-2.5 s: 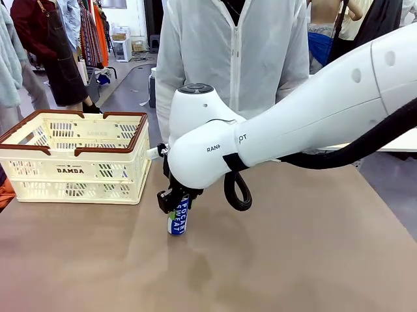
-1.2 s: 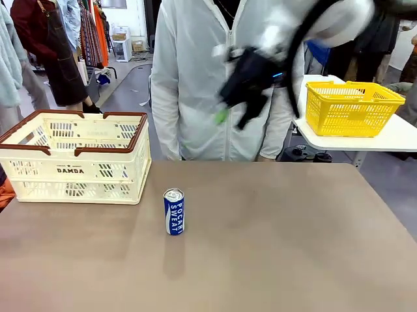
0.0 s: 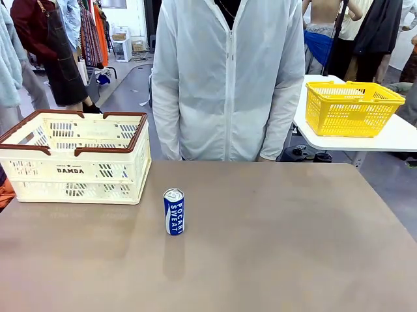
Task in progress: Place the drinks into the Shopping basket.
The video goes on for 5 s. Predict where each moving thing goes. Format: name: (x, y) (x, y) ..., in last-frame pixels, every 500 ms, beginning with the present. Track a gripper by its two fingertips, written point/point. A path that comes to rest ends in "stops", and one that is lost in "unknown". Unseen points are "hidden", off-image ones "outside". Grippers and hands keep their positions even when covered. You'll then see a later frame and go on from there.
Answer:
blue Pocari Sweat can: (174, 211) (174, 211) (174, 211) (174, 211) (174, 211) (174, 211) (174, 211) (174, 211) (174, 212) (176, 212) (164, 190)
robot's left gripper: outside outside (39, 100)/(37, 135) (181, 155)/(145, 162) (178, 178)/(141, 176) (185, 177)/(148, 179) (184, 195)/(150, 196) (192, 197)/(160, 199) (192, 203)/(161, 205) (186, 204)/(167, 205) (182, 194)/(163, 195)

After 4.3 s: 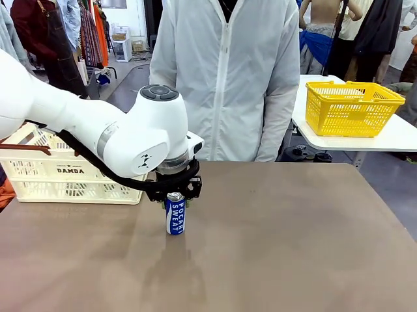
blue Pocari Sweat can: (175, 212) (172, 205) (148, 174) (113, 162) (107, 131) (94, 102) (98, 112) (97, 107) (106, 118) (100, 137) (98, 147)
robot's left gripper: (189, 204)/(166, 205) (186, 203)/(167, 204) (162, 162)/(141, 162) (129, 161)/(105, 158) (131, 152)/(108, 150) (99, 87)/(84, 83) (107, 107)/(93, 104) (106, 103)/(92, 99) (112, 113)/(101, 110) (107, 128)/(95, 126) (106, 144)/(92, 142)

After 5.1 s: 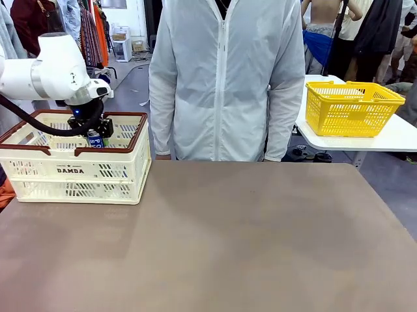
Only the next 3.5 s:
blue Pocari Sweat can: (98, 149) (102, 151) (104, 157) stops
robot's left gripper: (106, 144)/(93, 143) (111, 147)/(96, 145) (114, 140)/(91, 138) (93, 104)/(70, 104) (59, 86)/(54, 101) (0, 123)/(8, 145) (6, 124)/(14, 146) (6, 124)/(14, 146)

